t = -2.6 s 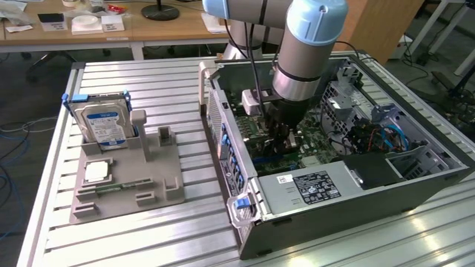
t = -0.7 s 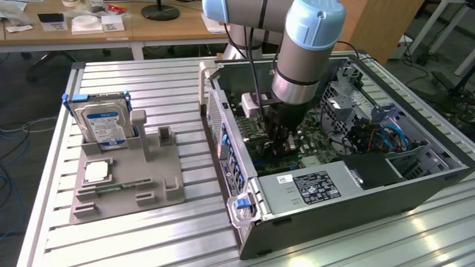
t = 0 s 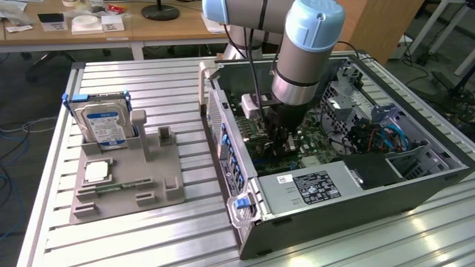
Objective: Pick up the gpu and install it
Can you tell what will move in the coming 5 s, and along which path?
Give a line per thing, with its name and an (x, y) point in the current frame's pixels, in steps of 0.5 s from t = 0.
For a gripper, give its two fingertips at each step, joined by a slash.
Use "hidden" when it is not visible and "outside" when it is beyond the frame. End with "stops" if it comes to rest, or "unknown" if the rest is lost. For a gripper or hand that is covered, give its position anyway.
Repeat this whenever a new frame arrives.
gripper: (270, 151)/(273, 158) (270, 152)/(272, 158) (269, 154)/(271, 160) (269, 154)/(271, 160) (269, 152)/(272, 161) (270, 148)/(274, 156) (272, 142)/(276, 150) (274, 135)/(278, 144) (275, 136)/(278, 142) stops

